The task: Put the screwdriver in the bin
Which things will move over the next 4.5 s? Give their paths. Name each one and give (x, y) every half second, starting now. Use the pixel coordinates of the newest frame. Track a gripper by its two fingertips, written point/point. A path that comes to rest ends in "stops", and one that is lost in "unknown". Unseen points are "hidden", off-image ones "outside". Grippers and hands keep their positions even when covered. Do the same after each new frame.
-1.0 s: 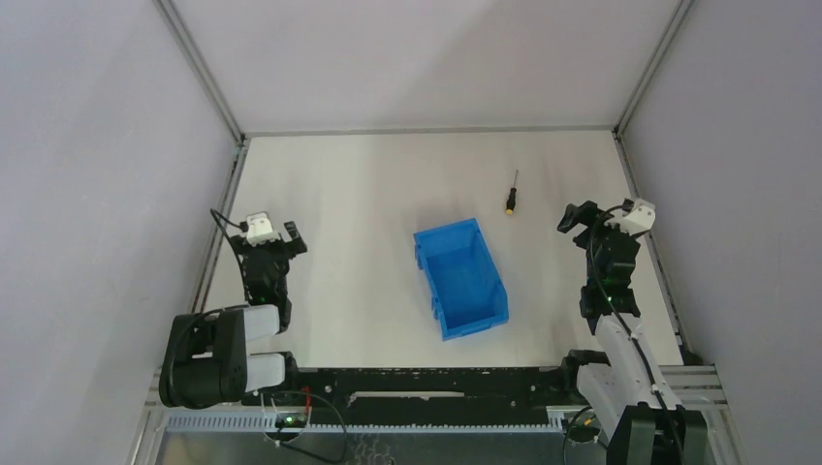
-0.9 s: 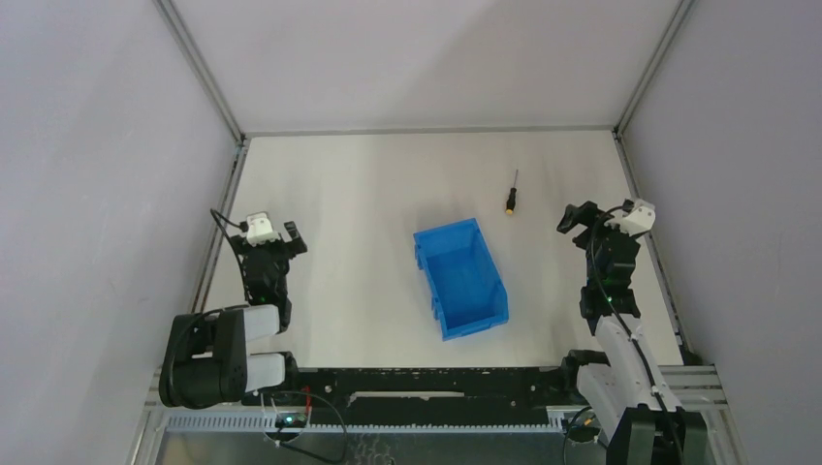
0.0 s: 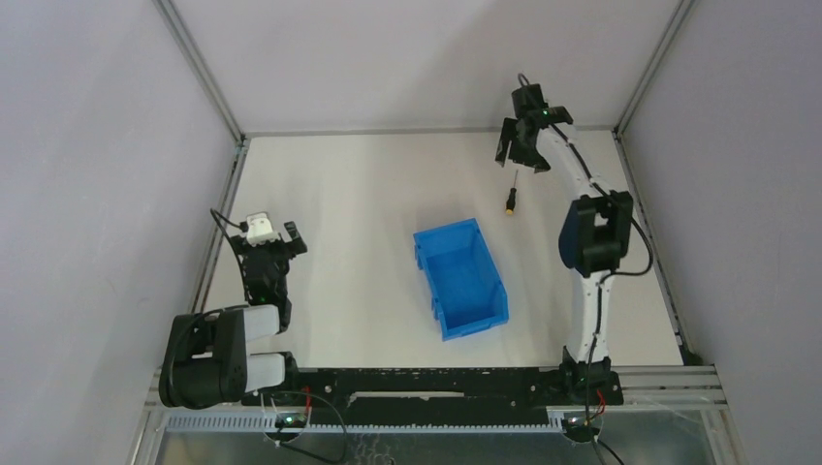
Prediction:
black and yellow screwdriver: (512, 194) (514, 194) (516, 194) (525, 172) (474, 219) (461, 259) (457, 286) (465, 286) (473, 286) (473, 286)
right gripper: (500, 163)/(537, 171) (505, 179)/(529, 184) (510, 195)/(522, 197) (519, 178)/(531, 179) (471, 229)/(484, 227) (458, 268)/(471, 266) (454, 289)/(468, 288) (465, 262)/(488, 264) (483, 231)/(513, 237) (554, 207)/(581, 221)

